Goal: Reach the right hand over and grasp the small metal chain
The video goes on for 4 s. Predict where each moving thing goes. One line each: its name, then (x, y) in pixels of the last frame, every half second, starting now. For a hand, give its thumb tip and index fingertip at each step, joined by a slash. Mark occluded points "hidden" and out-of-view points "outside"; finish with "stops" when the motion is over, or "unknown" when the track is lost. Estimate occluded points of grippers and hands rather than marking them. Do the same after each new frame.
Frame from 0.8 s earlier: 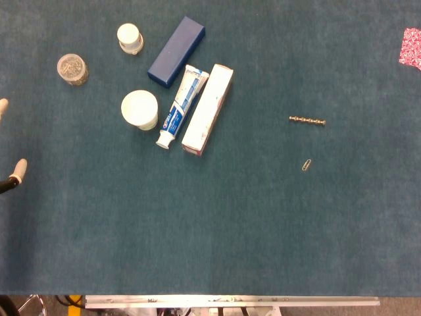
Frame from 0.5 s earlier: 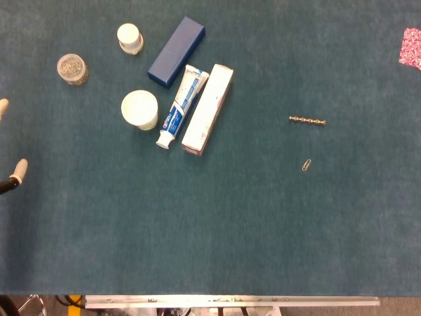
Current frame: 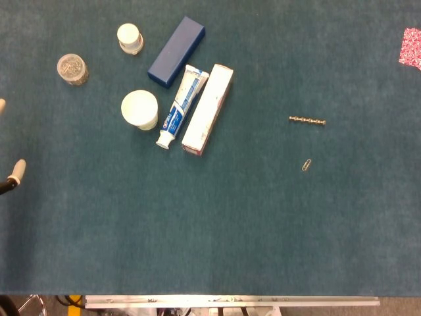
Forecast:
small metal chain: (307, 120) (307, 120) (307, 120) (307, 120) (307, 120) (307, 120) (309, 119) (306, 123) (304, 149)
left robot hand: (22, 161)/(2, 101) (25, 164)/(5, 104) (28, 167)/(9, 108) (30, 170)/(11, 111) (27, 172)/(9, 113) (26, 171)/(8, 113) (25, 171)/(7, 112) (25, 171)/(6, 112) (21, 175)/(1, 116)
right robot hand: outside (378, 115)/(375, 99) (337, 115)/(335, 102) (313, 117)/(309, 106) (302, 122)/(299, 113) (300, 122)/(298, 117) (301, 123)/(300, 118) (297, 127)/(295, 122) (293, 153)/(291, 147)

